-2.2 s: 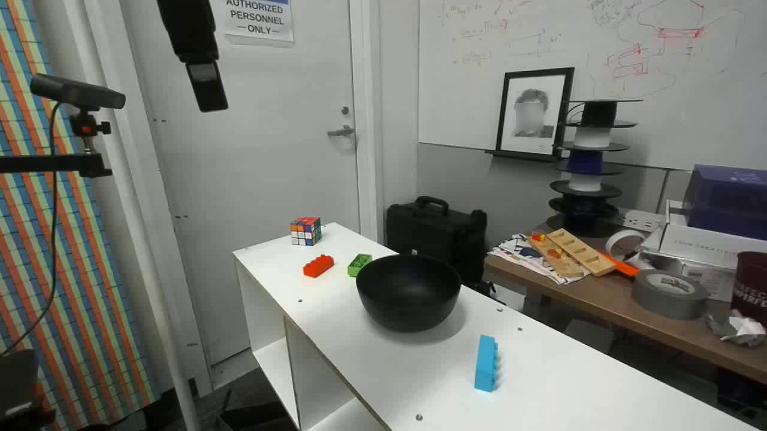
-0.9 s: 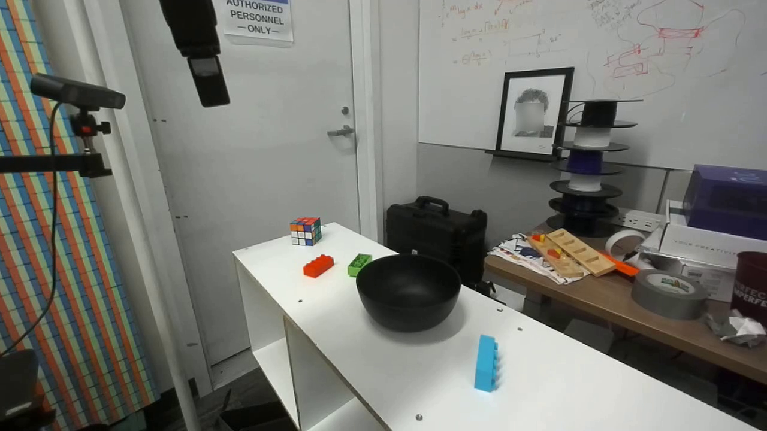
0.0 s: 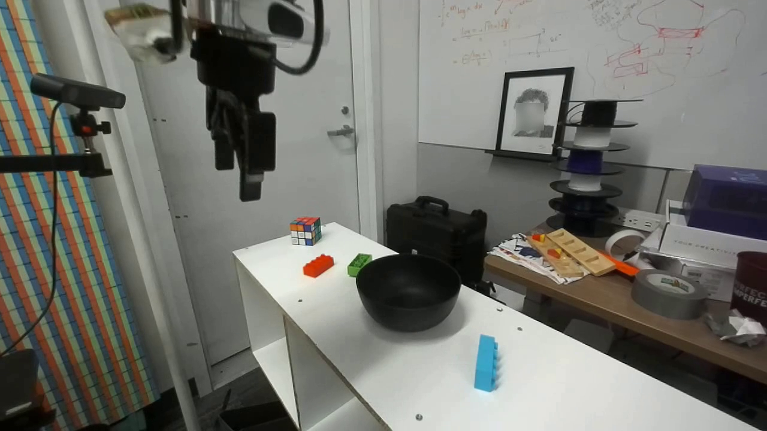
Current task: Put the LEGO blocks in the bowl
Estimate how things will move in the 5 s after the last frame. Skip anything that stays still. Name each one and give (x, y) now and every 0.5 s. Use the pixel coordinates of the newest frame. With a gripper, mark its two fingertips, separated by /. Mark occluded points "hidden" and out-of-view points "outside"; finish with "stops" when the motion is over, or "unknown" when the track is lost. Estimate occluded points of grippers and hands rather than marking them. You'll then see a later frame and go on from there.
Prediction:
red LEGO block: (318, 266) (318, 266) (318, 266) (318, 266) (318, 266) (329, 251) (345, 230) (361, 210) (375, 236) (407, 280) (418, 297)
gripper: (250, 200)/(225, 172) (287, 240)/(250, 230) (320, 256)/(284, 249) (333, 261)/(302, 249) (328, 280)/(299, 265) (322, 274)/(305, 267) (324, 257)/(312, 253) (363, 213)/(350, 211) (382, 245)/(367, 241) (408, 255)/(381, 251) (390, 222)/(351, 221)

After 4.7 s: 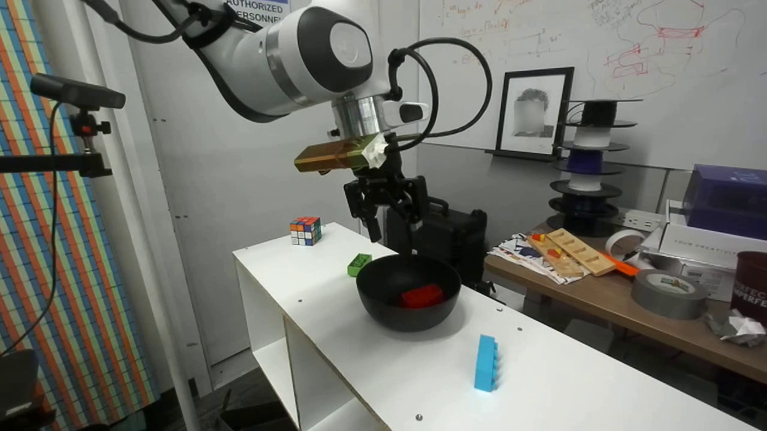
green LEGO block: (360, 265) (360, 265) (360, 265) (360, 265) (360, 265) (361, 259) (367, 231) (374, 203) (385, 211) (405, 275) (415, 304)
gripper: (414, 245)/(379, 243) (374, 214)/(336, 214) (360, 238)/(322, 233) (368, 264)/(328, 257) (372, 270)/(332, 266) (376, 275)/(353, 273) (363, 270)/(348, 268) (365, 211)/(351, 208) (396, 215)/(381, 211) (416, 277)/(389, 267) (436, 248)/(391, 236)

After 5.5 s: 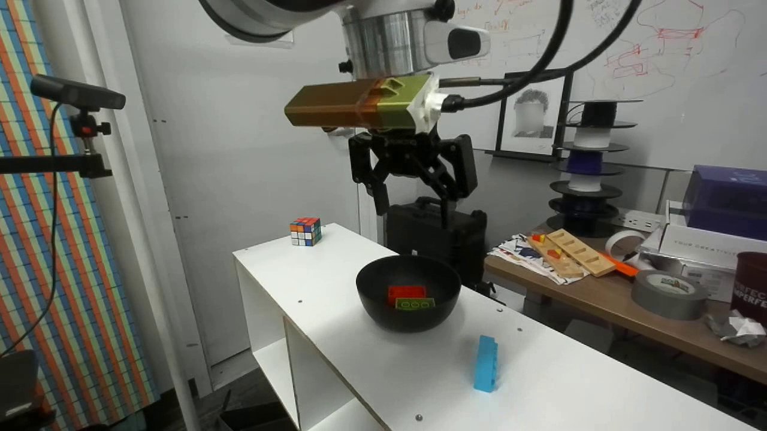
blue LEGO block: (487, 363) (487, 363) (487, 363) (487, 363) (487, 363) (487, 363) (487, 363) (485, 363) (486, 361) (472, 349) (445, 332)
gripper: (447, 225)/(386, 214) (444, 233)/(383, 220) (444, 234)/(382, 222) (498, 297)/(425, 277) (529, 352)/(451, 328) (529, 380)/(449, 358) (532, 386)/(457, 364) (508, 382)/(461, 369) (487, 366)/(467, 362) (507, 315)/(487, 312) (445, 260)/(429, 258)

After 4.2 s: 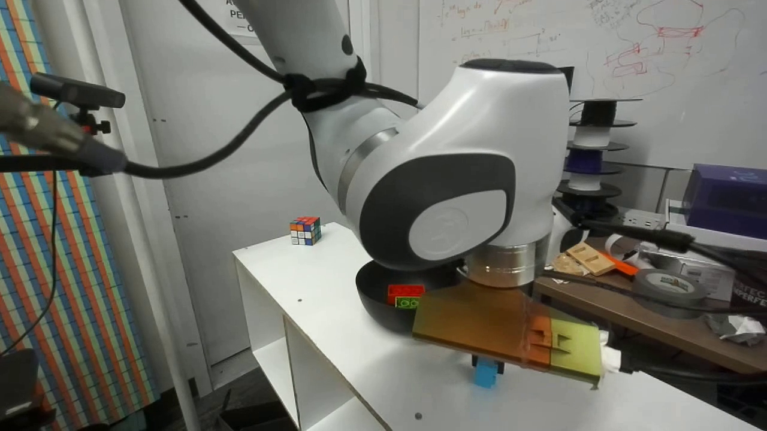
blue LEGO block: (488, 359) (461, 342) (435, 326) (410, 310) (409, 314) hidden (410, 310) stops
gripper: (497, 369)/(477, 364) (484, 266)/(465, 265) (438, 273)/(414, 269) (492, 268)/(432, 257) (654, 359)/(539, 314) outside outside/(622, 403) (604, 404)/(538, 332) outside/(552, 395) outside outside

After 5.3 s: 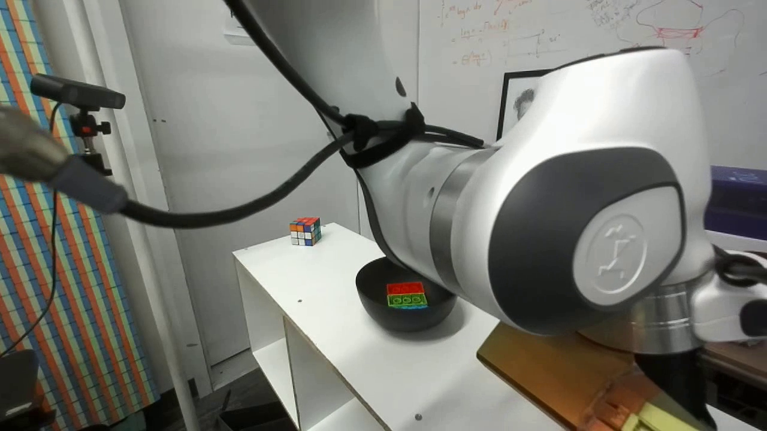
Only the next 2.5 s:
yellow LEGO block: hidden hidden (590, 353) (471, 241) (431, 244) (415, 279)
gripper: outside outside (637, 396)/(599, 374) (485, 218)/(465, 213) (424, 266)/(404, 257) (409, 249)/(366, 229)

